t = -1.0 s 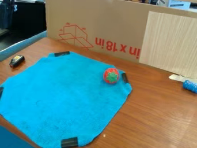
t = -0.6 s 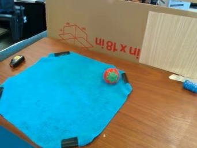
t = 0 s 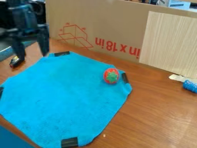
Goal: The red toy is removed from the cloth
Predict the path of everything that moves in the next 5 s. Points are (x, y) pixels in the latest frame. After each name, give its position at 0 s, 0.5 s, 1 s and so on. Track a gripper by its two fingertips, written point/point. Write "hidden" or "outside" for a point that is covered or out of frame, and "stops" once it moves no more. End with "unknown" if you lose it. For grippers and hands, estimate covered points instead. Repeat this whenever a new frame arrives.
red toy strawberry: (111, 76) (111, 76) (111, 76) (111, 76) (112, 76) (112, 76) (119, 73) (137, 72) (163, 98) (151, 118) (143, 121)
black robot gripper: (22, 61)/(45, 56) (52, 66)/(74, 59) (78, 72)/(99, 65) (93, 73)/(113, 66) (99, 75)/(116, 68) (103, 78)/(119, 72) (112, 77)/(128, 71) (129, 76)/(147, 70) (152, 101)/(176, 98) (139, 119)/(165, 118) (134, 119)/(162, 117)

